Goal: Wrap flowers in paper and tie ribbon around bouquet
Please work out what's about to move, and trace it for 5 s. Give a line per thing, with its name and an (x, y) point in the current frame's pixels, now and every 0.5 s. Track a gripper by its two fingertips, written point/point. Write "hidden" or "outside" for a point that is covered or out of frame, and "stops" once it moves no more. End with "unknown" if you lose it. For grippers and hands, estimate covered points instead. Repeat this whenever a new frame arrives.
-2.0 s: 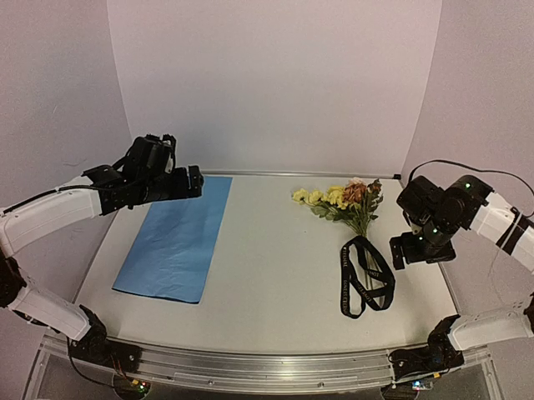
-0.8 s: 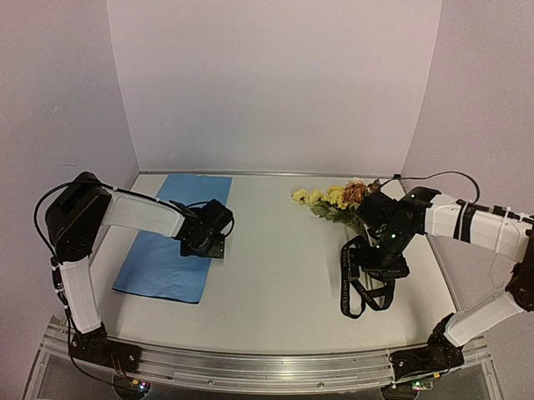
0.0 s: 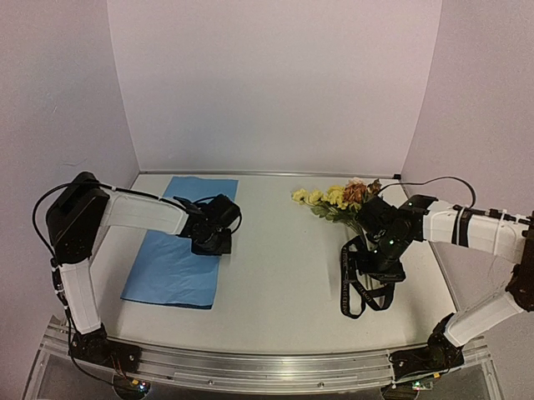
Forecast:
blue wrapping paper: (181, 243) (216, 247) (232, 245) (240, 248) (242, 248) (244, 248) (245, 248) (248, 248) (251, 247) (254, 246) (256, 246)
left gripper: (219, 255)/(214, 254) (249, 243)/(246, 243) (262, 230)/(259, 232) (269, 229)/(267, 231) (270, 228)/(268, 230) (272, 228)/(269, 229) (273, 227)/(270, 229) (274, 223)/(271, 225) (276, 221)/(273, 223) stops
right gripper: (350, 280)/(385, 282) (330, 278)/(365, 282) (302, 252)/(334, 262) (289, 221)/(319, 234) (286, 215)/(314, 229) (283, 208)/(309, 223) (281, 205)/(306, 222) (283, 216)/(309, 233) (282, 227)/(308, 243) (278, 237)/(305, 249) (275, 245)/(302, 254)

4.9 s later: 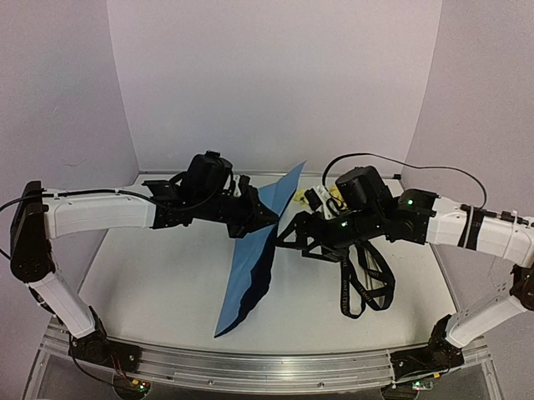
blue wrapping paper: (256, 246) (256, 247) (259, 251) (270, 254) (269, 254) (253, 253) (238, 252) (229, 253) (229, 254) (230, 256) (232, 262)
left gripper: (279, 219)/(277, 221) (280, 220)/(278, 222) (280, 221)/(278, 223) (271, 219)/(268, 221) (244, 217)/(242, 219) (211, 217)/(208, 219) (177, 217)/(174, 218) (199, 228)/(196, 229) (254, 253)/(251, 254) (245, 272)/(242, 273) (236, 270)/(233, 271)
right gripper: (275, 244)/(303, 254) (275, 246)/(299, 254) (283, 251)/(295, 257) (297, 253)/(300, 256) (301, 258)/(308, 260) (296, 271)/(310, 272) (291, 285)/(312, 284) (293, 278)/(320, 280) (300, 254)/(326, 263) (299, 249)/(319, 257) (305, 264)/(318, 268)

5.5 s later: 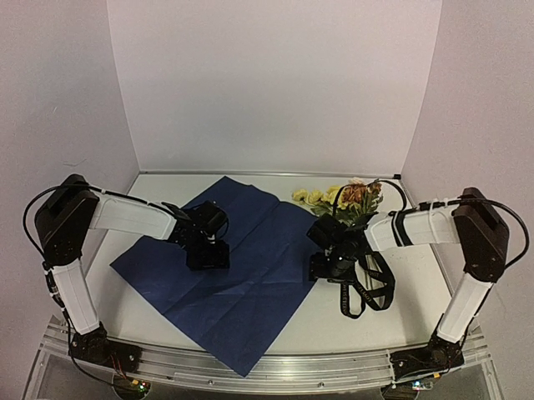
black printed ribbon: (365, 277) (365, 277) (367, 279) (368, 280) (380, 276) (387, 279) (386, 283) (387, 283) (391, 284) (422, 271) (423, 287)
left gripper: (227, 267)/(224, 268) (226, 259)/(223, 260) (229, 256)/(225, 257) (231, 253)/(228, 254) (231, 248)/(228, 250) (232, 246)/(228, 248) (233, 244)/(230, 246) (234, 242)/(231, 244) stops
right gripper: (311, 279)/(317, 279) (351, 240)/(380, 245) (368, 266)/(388, 270) (385, 291)/(397, 295) (429, 246)/(435, 250) (437, 238)/(452, 240) (410, 278)/(433, 281) (397, 303)/(416, 307) (425, 275)/(430, 277) (481, 200)/(485, 204) (451, 233)/(456, 235)

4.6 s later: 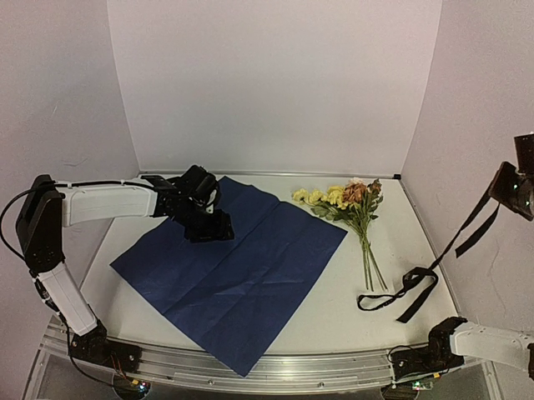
black printed ribbon: (426, 269) (423, 290) (420, 292) (417, 294) stops
yellow and orange flower bunch: (348, 217) (348, 217) (348, 217) (348, 217) (347, 217) (348, 219) (356, 228) (338, 222) (301, 206) (264, 189) (260, 192)
pale pink flower stem: (360, 218) (360, 218) (360, 218) (360, 218) (360, 218) (360, 221) (366, 232) (365, 235) (356, 230) (347, 226) (345, 225)
left gripper: (234, 238)/(230, 240) (234, 238)/(231, 240) (236, 235)/(233, 237) (237, 232)/(234, 234) (241, 232)/(238, 234) (250, 244)/(247, 246) (250, 263)/(247, 265) (241, 264)/(238, 266) (232, 253)/(229, 255) (223, 242)/(220, 244) (230, 246)/(227, 248)
right gripper: (490, 191)/(494, 195) (445, 239)/(451, 241) (405, 246)/(421, 248) (365, 252)/(391, 254) (356, 251)/(376, 254) (359, 260)/(370, 262) (365, 276)/(370, 277) (346, 272)/(350, 272) (310, 253)/(314, 253) (274, 233)/(278, 234) (279, 241)/(288, 243)

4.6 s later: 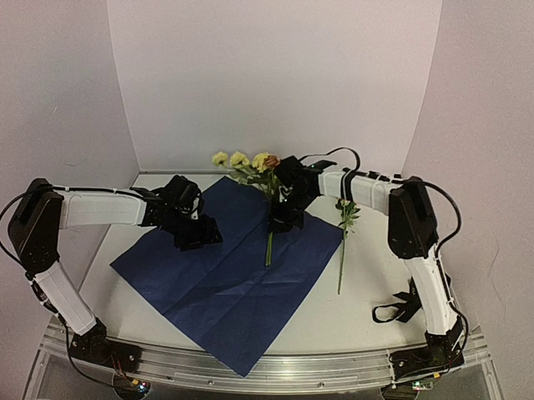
yellow and orange flower bunch: (259, 187) (260, 194) (261, 201) (262, 208) stops
pale pink flower stem: (345, 225) (345, 225) (345, 225) (345, 225) (345, 225) (346, 224) (348, 220) (290, 194) (259, 197) (258, 207) (249, 212)
left gripper: (222, 241)/(219, 242) (234, 248)/(230, 250) (245, 255)/(242, 257) (253, 260)/(250, 262) (239, 249)/(235, 251) (228, 240)/(225, 242) (236, 242)/(233, 244) (248, 228)/(244, 230) (239, 238)/(235, 239) (208, 231)/(204, 233) (186, 219)/(183, 221)
right gripper: (270, 231)/(274, 232) (283, 245)/(293, 246) (296, 259)/(312, 261) (310, 270)/(330, 272) (327, 254)/(339, 257) (341, 241)/(347, 243) (346, 238)/(350, 238) (287, 211)/(290, 212) (256, 217)/(259, 218) (253, 225)/(264, 231) (282, 210)/(306, 229)

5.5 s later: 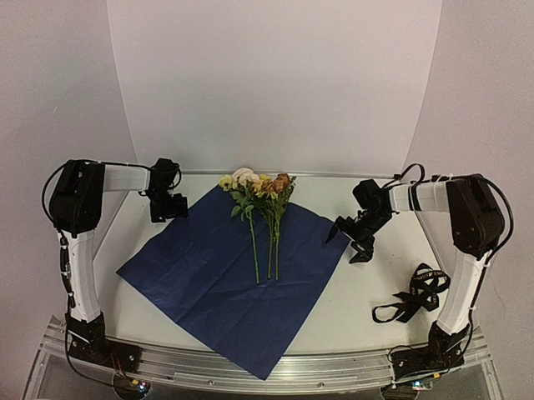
blue wrapping paper: (240, 273) (241, 274) (242, 276) (244, 279) (246, 284) (248, 289) (249, 290) (249, 290) (251, 291) (252, 294) (253, 296)
yellow and orange flower bunch: (265, 207) (266, 207) (268, 208) (270, 212) (274, 217) (277, 222) (278, 223) (277, 223) (274, 221) (270, 222) (268, 223)
pale pink flower stem: (249, 212) (250, 213) (251, 214) (254, 218) (257, 222) (261, 227) (262, 228) (262, 228) (259, 227) (255, 227) (252, 227)
left gripper: (186, 217)/(183, 218) (193, 217)/(190, 218) (200, 217)/(197, 218) (226, 225)/(212, 225) (260, 236)/(231, 234) (293, 248)/(250, 243) (302, 249)/(261, 244) (289, 248)/(272, 246) (278, 246)/(270, 246) (273, 247)/(266, 246) (271, 248)/(264, 248)
right gripper: (326, 242)/(350, 262) (331, 245)/(346, 258) (336, 248)/(342, 253) (340, 251)/(344, 254) (345, 255)/(348, 258) (349, 259)/(353, 262) (350, 260)/(354, 262) (350, 260)/(354, 262) (354, 261)/(358, 263) (355, 264)/(359, 266) (355, 267)/(358, 270)

